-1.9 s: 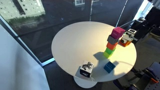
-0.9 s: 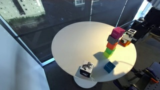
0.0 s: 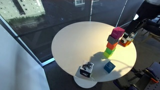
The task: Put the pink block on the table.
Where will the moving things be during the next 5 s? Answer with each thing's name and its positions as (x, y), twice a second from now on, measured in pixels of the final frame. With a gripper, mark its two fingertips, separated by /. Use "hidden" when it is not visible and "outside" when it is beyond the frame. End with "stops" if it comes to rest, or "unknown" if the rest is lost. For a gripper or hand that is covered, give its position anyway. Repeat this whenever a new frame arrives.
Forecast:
gripper: (133, 33)/(125, 38) (132, 30)/(123, 34) (128, 28)/(119, 32) (125, 28)/(116, 32) (123, 28)/(114, 32) (121, 28)/(112, 32) (121, 28)/(112, 32) (121, 28)/(112, 31) (123, 27)/(114, 30) (123, 27)/(114, 31) (124, 29)/(114, 33)

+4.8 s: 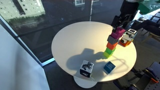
pink block: (118, 33) (118, 33) (118, 33) (122, 31) (127, 32) (128, 34) (128, 37) (126, 40) (124, 42) (123, 44) (122, 46)
gripper: (124, 28)/(114, 32) (123, 30)/(115, 33) (121, 31)/(116, 33) (127, 29)/(121, 31) (132, 30)/(126, 32) (135, 32)/(129, 34) (132, 35)/(127, 37) (128, 38)/(124, 40) (126, 40)/(122, 42) (126, 42)/(122, 45) (124, 44)/(121, 47)

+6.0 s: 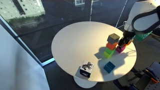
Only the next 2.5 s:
gripper: (126, 44)/(120, 48) (131, 45)/(124, 49) (137, 42)/(129, 47) (142, 36)/(133, 41) (145, 29)/(135, 34) (155, 27)/(146, 33)

